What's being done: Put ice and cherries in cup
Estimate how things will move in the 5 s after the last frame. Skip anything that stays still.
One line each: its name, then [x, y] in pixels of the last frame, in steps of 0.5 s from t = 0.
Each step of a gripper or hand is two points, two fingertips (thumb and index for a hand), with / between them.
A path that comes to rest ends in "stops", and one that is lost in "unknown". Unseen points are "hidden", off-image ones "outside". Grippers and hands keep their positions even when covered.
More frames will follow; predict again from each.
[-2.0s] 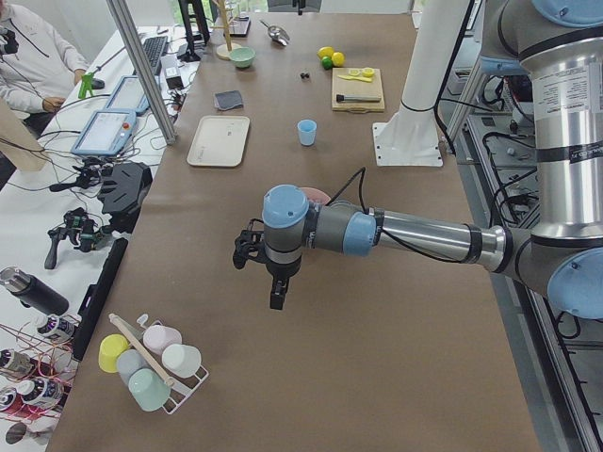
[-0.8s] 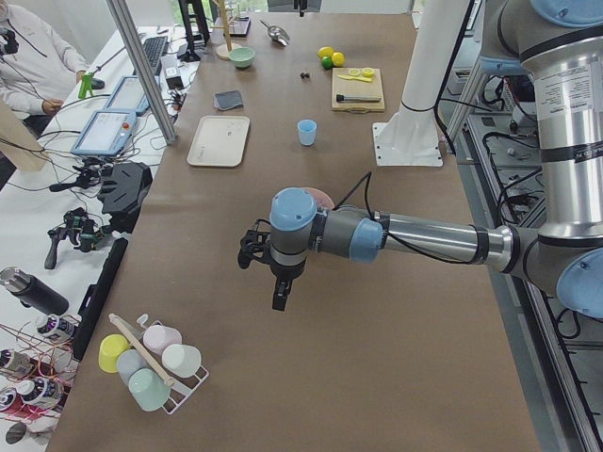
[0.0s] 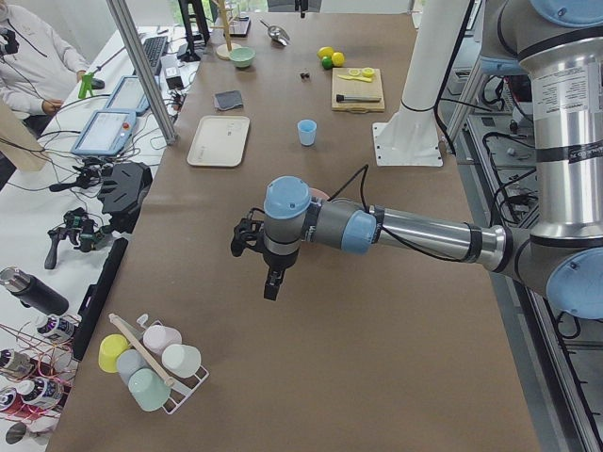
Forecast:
robot's left gripper: [272, 296]/[282, 266] [272, 293]/[282, 263] [273, 298]/[283, 268] [272, 298]/[281, 268] [266, 262]/[274, 235] [272, 225]/[276, 200] [280, 213]/[281, 190] [289, 221]/[289, 199] [291, 221]/[290, 201] [291, 223]/[290, 206] [291, 224]/[290, 209]

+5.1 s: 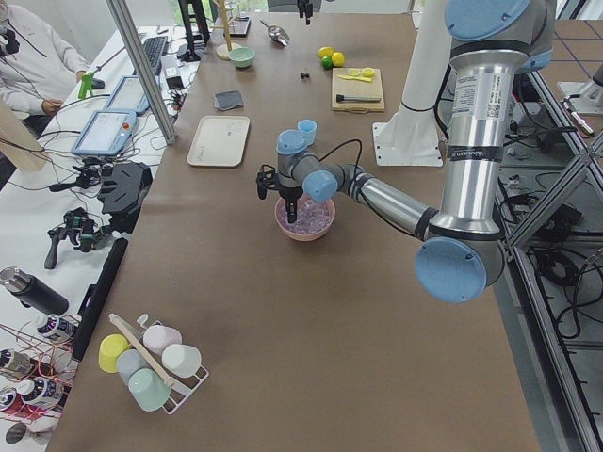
clear ice cube: [292, 223] [292, 223] [292, 223] [291, 221] [288, 204] [285, 167] [294, 138] [301, 117] hidden hidden hidden
hand on the left: [63, 101]/[61, 105] [70, 91]/[71, 96] [77, 81]/[81, 87] [81, 76]/[88, 82] [83, 76]/[90, 82] [83, 76]/[90, 82] [83, 76]/[90, 82] [81, 79]/[88, 84] [73, 88]/[76, 93] [65, 98]/[65, 103] [63, 101]/[61, 105]
robot's left gripper: [291, 223]/[291, 210] [292, 223]/[292, 212] [294, 225]/[293, 214] [293, 225]/[293, 217] [292, 213]/[292, 208] [287, 164]/[286, 159] [297, 129]/[296, 124] [305, 120]/[304, 116] [305, 125]/[302, 113] [300, 140]/[299, 122] [288, 174]/[293, 158]

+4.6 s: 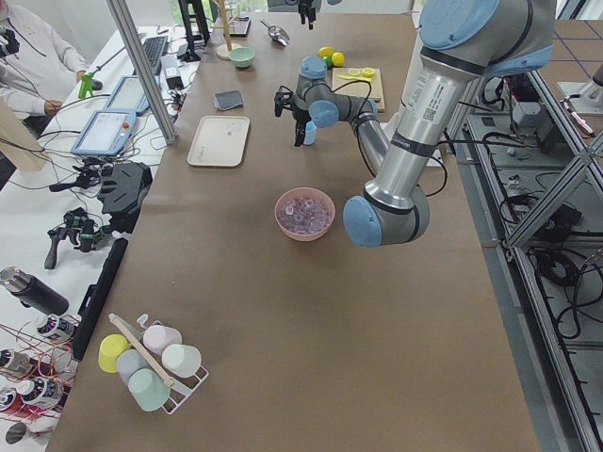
clear ice cube: [289, 209] [289, 209] [289, 209] [289, 209] [289, 209] [289, 209] [289, 209] [290, 203] [291, 177] [292, 151] [295, 135]
robot's left gripper: [297, 147]/[298, 130] [285, 184]/[292, 167] [282, 202]/[290, 185] [283, 208]/[291, 191] [283, 212]/[291, 196] [284, 216]/[291, 199] [285, 219]/[292, 203] [288, 214]/[291, 209] [291, 204]/[293, 198] [290, 162]/[292, 155] [297, 130]/[297, 125]

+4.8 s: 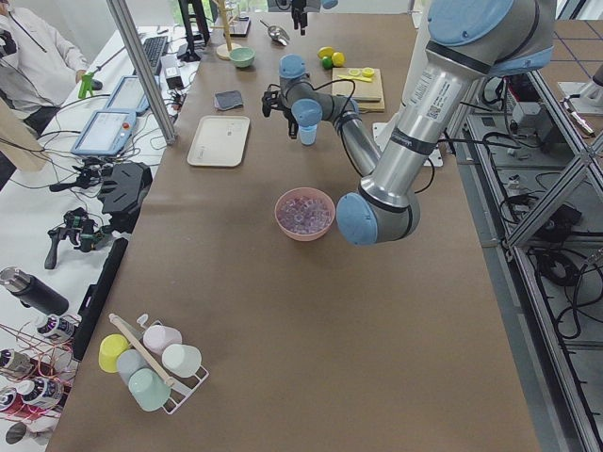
clear ice cube: [293, 137] [298, 133] [303, 129] [305, 127] hidden hidden hidden hidden hidden hidden hidden
hand on the right: [75, 81]/[81, 81] [75, 81]/[81, 81] [75, 81]/[81, 81] [75, 81]/[81, 81] [75, 81]/[81, 81] [75, 80]/[80, 80] [74, 77]/[79, 79] [73, 75]/[78, 78] [72, 74]/[76, 77] [72, 73]/[74, 77] [69, 69]/[70, 73]
robot's left gripper: [294, 139]/[295, 134] [302, 126]/[302, 120] [306, 125]/[306, 118] [300, 133]/[300, 115] [299, 174]/[302, 154] [310, 214]/[310, 192] [310, 215]/[306, 193] [308, 214]/[304, 193] [307, 216]/[304, 199] [306, 209]/[305, 207] [306, 207]/[306, 206]

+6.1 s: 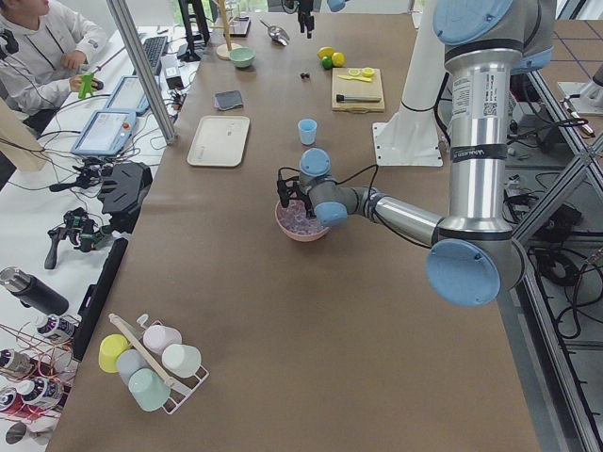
hand on the right: [64, 59]/[63, 65] [99, 52]/[103, 55] [135, 44]/[143, 45] [153, 41]/[164, 40] [151, 41]/[162, 40] [110, 56]/[116, 58] [62, 73]/[63, 78] [64, 73]/[66, 78] stops

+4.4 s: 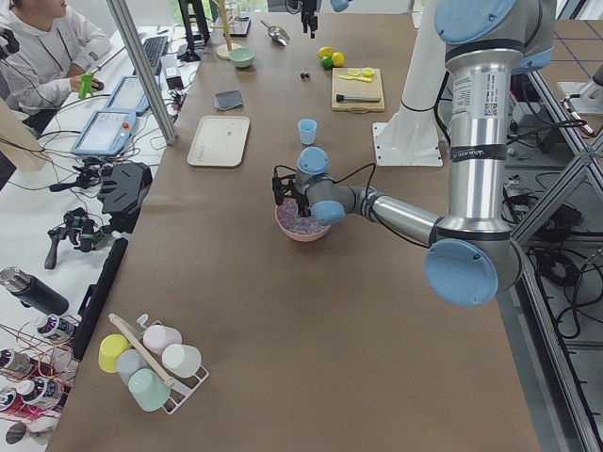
clear ice cube: [304, 216] [304, 210] [302, 193] [297, 155] [302, 128] [305, 116] [306, 121] [307, 126] hidden hidden hidden
robot's left gripper: [301, 214]/[299, 203] [300, 212]/[299, 205] [299, 192]/[298, 185] [292, 146]/[291, 139] [297, 120]/[296, 114] [304, 116]/[303, 110] [304, 123]/[303, 109] stops
robot's right gripper: [312, 38]/[305, 33] [312, 38]/[306, 33] [311, 38]/[305, 33] [307, 38]/[300, 32] [305, 39]/[299, 33] [307, 44]/[300, 39] [308, 45]/[301, 40] [304, 55]/[297, 49] [303, 68]/[298, 64] [307, 69]/[303, 67] [308, 69]/[308, 69]

